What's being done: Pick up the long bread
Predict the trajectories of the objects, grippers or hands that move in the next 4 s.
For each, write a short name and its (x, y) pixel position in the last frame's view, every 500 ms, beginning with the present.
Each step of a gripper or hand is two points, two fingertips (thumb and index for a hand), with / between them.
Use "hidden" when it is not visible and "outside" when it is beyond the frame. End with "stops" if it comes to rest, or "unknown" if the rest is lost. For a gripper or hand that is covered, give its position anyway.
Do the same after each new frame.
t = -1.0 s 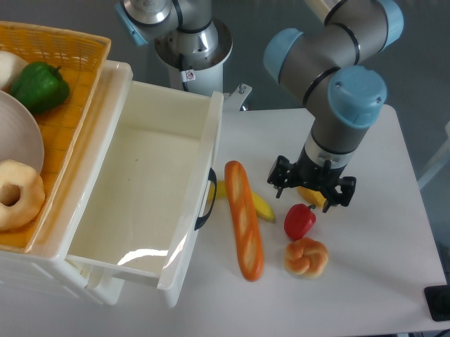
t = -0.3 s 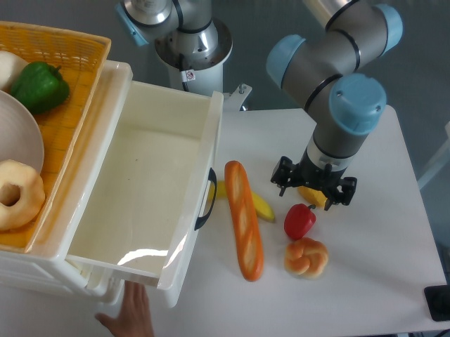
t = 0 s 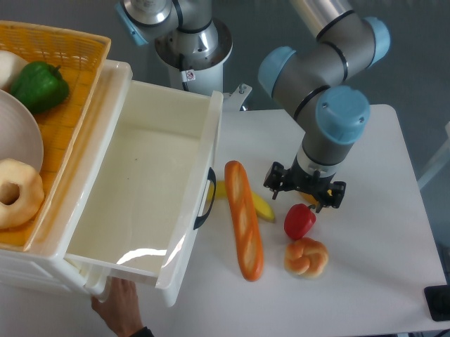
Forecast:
long baguette: (244, 220) (244, 220) (244, 220) (244, 220) (244, 220) (251, 226) (257, 229) (259, 227) (261, 212)
white plastic drawer unit: (102, 182) (92, 174) (84, 173) stops
orange wicker basket: (42, 124) (33, 117) (26, 112) stops
green bell pepper: (39, 87) (24, 81) (15, 79) stops
pale round plate: (15, 136) (10, 132) (5, 133) stops
ring-shaped bagel: (17, 193) (11, 185) (6, 183) stops
white round bun: (9, 69) (2, 62) hidden hidden hidden hidden hidden hidden hidden
human hand: (92, 297)/(114, 270) (90, 291)/(105, 258) (78, 290)/(92, 257) outside outside outside outside outside outside
gripper: (316, 209)/(277, 196) (297, 211)/(259, 202) (279, 218)/(243, 209) (266, 223)/(230, 215) (261, 225)/(231, 218) (253, 226)/(250, 225) (262, 232)/(259, 231) (263, 230)/(260, 229) (267, 210)/(264, 208)

